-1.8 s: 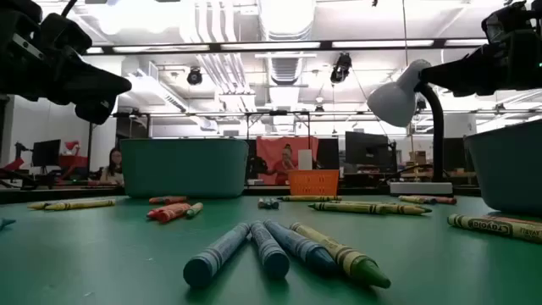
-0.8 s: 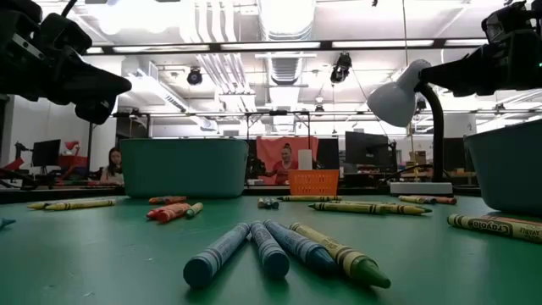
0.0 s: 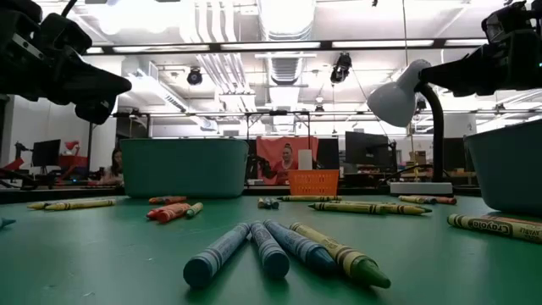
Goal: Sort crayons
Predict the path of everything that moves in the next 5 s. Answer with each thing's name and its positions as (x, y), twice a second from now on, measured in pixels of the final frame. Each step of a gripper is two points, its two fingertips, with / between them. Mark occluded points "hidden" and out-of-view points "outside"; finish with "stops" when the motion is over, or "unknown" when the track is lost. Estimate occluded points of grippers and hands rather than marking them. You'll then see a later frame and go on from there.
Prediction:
robot's left gripper: (128, 87)/(128, 87) (128, 87)/(128, 87) (128, 87)/(128, 87) (128, 87)/(128, 87) (130, 6)/(130, 6) (149, 13)/(149, 13) (162, 89)/(162, 89) (163, 99)/(163, 99) (158, 87)/(158, 87) (156, 76)/(156, 76) (161, 80)/(161, 80)
robot's right gripper: (419, 90)/(417, 90) (419, 90)/(417, 90) (419, 90)/(417, 90) (416, 88)/(415, 88) (414, 63)/(414, 67) (403, 41)/(403, 46) (371, 43)/(373, 46) (345, 63)/(347, 65) (313, 106)/(315, 105) (309, 166)/(309, 166) (306, 184)/(306, 184)

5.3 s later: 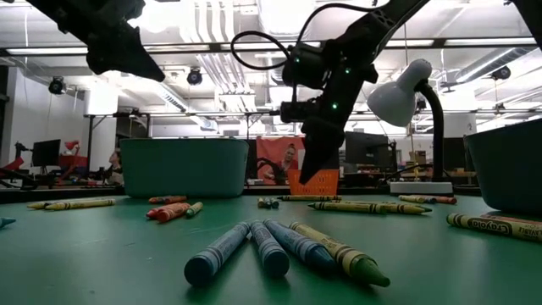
green crayon: (309, 198) (309, 198) (309, 198) (309, 198) (309, 198) (307, 186) (313, 161) (384, 97) (454, 59) hidden hidden
robot's left gripper: (162, 79)/(162, 79) (162, 79)/(162, 79) (160, 82)/(160, 82) (160, 82)/(160, 82) (160, 82)/(160, 82) (161, 81)/(161, 81) (171, 72)/(171, 72) (178, 62)/(178, 62) (193, 28)/(193, 28) stops
robot's right gripper: (302, 181)/(303, 181) (295, 174)/(296, 173) (305, 180)/(304, 179) (303, 191)/(303, 189) (306, 200)/(306, 198) (308, 210)/(308, 210) (305, 159)/(305, 159) (383, 88)/(383, 88) (525, 62)/(525, 62) outside outside

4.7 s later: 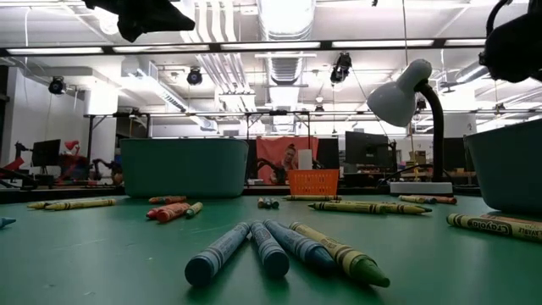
robot's left gripper: (193, 27)/(193, 27) (193, 27)/(193, 27) (193, 27)/(193, 27) (198, 31)/(198, 31) (180, 82)/(180, 82) (111, 124)/(111, 124) (102, 149)/(102, 149) (94, 174)/(99, 176) (99, 179)/(105, 181) (102, 184)/(109, 186) (102, 184)/(108, 187)
robot's right gripper: outside outside (539, 125)/outside (416, 72)/(423, 83) (350, 50)/(352, 57) (336, 54)/(338, 59) (341, 67)/(342, 71) (339, 70)/(341, 74) (314, 42)/(317, 48) (277, 37)/(281, 44) (240, 95)/(246, 98)

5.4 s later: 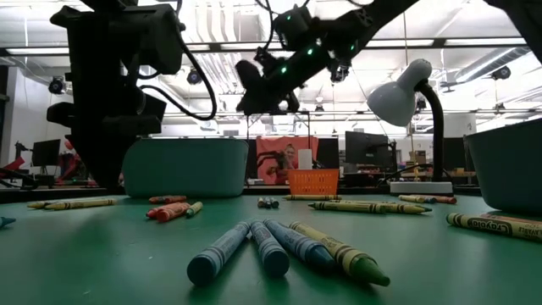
yellow crayon: (80, 204) (81, 204) (82, 204) (82, 204) (85, 178) (88, 152) (31, 91) hidden hidden hidden hidden
robot's left gripper: (102, 184)/(108, 187) (96, 188)/(102, 191) (96, 200)/(102, 202) (101, 203)/(106, 205) (106, 206)/(106, 206) (118, 166)/(118, 166) (7, 86)/(7, 86) outside outside outside outside
robot's right gripper: (240, 106)/(246, 108) (256, 65)/(260, 69) (258, 61)/(262, 66) (258, 62)/(262, 67) (260, 66)/(264, 70) (265, 72)/(269, 77) (264, 71)/(268, 75) (264, 70)/(267, 74) (264, 70)/(267, 74) (264, 70)/(267, 74) (261, 51)/(263, 61)

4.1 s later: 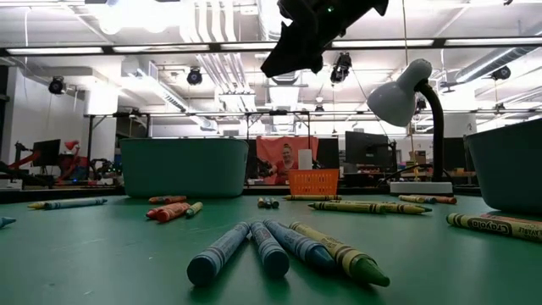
robot's left gripper: outside outside outside (63, 14)/(60, 10) (65, 38)/(62, 36) (85, 83)/(86, 82) (90, 87)/(91, 86) (103, 87)/(103, 86) (132, 86)/(133, 85) (133, 84)/(134, 83) (149, 72)/(150, 71)
robot's right gripper: (264, 70)/(267, 74) (264, 70)/(267, 74) (267, 52)/(269, 63) (357, 111)/(361, 116) (385, 121)/(390, 124) (310, 113)/(316, 117) (409, 132)/(414, 132) (402, 151)/(408, 151) (390, 162)/(396, 162) (436, 154)/(440, 153) (394, 162)/(398, 162)

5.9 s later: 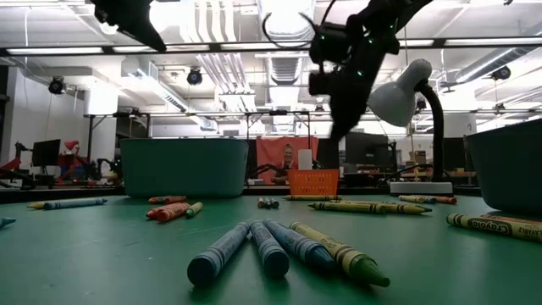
robot's left gripper: (161, 50)/(164, 51) (165, 63)/(167, 62) (166, 67)/(168, 65) (166, 63)/(167, 62) (167, 62)/(167, 62) (162, 74)/(161, 75) (151, 97)/(150, 97) (146, 101)/(143, 102) (138, 96)/(134, 97) (133, 79)/(131, 78) (140, 73)/(139, 71)
robot's right gripper: (327, 144)/(327, 146) (286, 116)/(286, 119) (274, 98)/(276, 105) (284, 93)/(288, 102) (279, 101)/(288, 111) (338, 138)/(348, 143) (410, 135)/(417, 139) (371, 144)/(379, 147) (335, 154)/(343, 158) (324, 168)/(331, 170) (340, 192)/(346, 193)

